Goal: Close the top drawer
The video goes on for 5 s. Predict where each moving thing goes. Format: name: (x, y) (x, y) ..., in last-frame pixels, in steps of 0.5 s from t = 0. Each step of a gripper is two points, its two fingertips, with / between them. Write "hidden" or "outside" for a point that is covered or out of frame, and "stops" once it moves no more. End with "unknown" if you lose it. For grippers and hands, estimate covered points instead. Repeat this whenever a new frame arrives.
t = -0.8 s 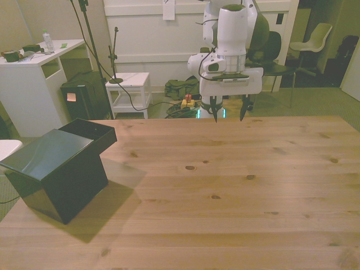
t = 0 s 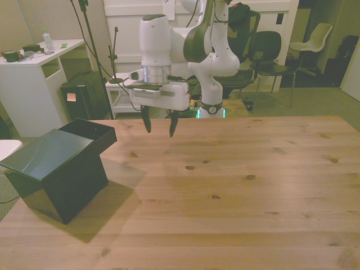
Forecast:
black top drawer: (82, 139) (82, 139) (82, 139) (82, 139) (82, 139) (81, 139) (79, 141) (71, 146) (65, 151) (62, 153) (61, 154)
gripper: (156, 129)/(177, 133) (125, 131)/(144, 138) (129, 133)/(145, 139) (124, 128)/(131, 131) (118, 125)/(120, 126) (109, 129)/(109, 129) (103, 133)/(103, 133) (97, 138)/(97, 138) (90, 142)/(90, 142) stops

